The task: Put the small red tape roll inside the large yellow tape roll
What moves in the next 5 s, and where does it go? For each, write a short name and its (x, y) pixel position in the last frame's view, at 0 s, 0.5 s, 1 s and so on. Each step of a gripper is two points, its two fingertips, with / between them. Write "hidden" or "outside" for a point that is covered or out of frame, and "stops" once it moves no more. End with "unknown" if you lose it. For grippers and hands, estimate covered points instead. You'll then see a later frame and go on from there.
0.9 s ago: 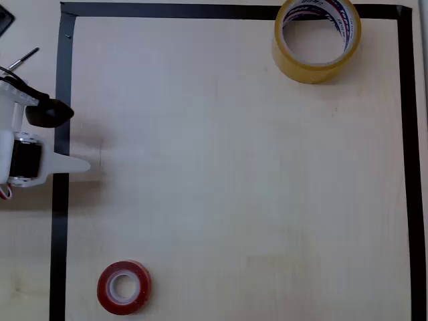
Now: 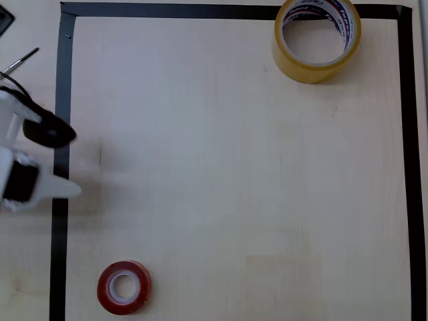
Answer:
small red tape roll: (124, 288) (124, 288) (124, 288) (124, 288) (124, 288) (116, 277) (140, 196) (185, 112) (230, 36) (257, 14) (280, 9)
gripper: (76, 193)/(77, 193) (87, 250)/(88, 250) (93, 260)/(96, 263) (97, 258)/(112, 273) (99, 259)/(113, 275) (100, 261)/(105, 266) (123, 208)/(128, 211) (166, 87)/(169, 85) (229, 40)/(232, 38) (258, 24)/(261, 21) (281, 15)/(284, 12)

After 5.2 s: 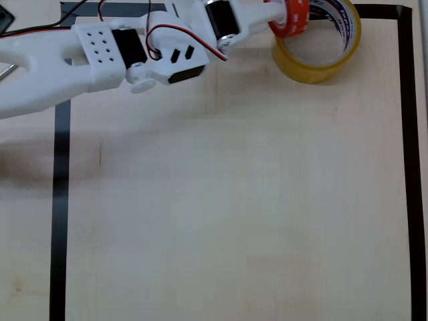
small red tape roll: (288, 9) (336, 45) (339, 46) (342, 47) (344, 47) (337, 43) (330, 40) (321, 39) (312, 43) stops
gripper: (286, 17)/(290, 13) (309, 35)/(317, 29) (281, 42)/(289, 37) (303, 43)/(303, 43) (340, 23)/(340, 23) (344, 32)/(344, 32) (333, 38)/(334, 38) (300, 31)/(300, 31) outside (212, 103)/(212, 103) (131, 150)/(131, 150)

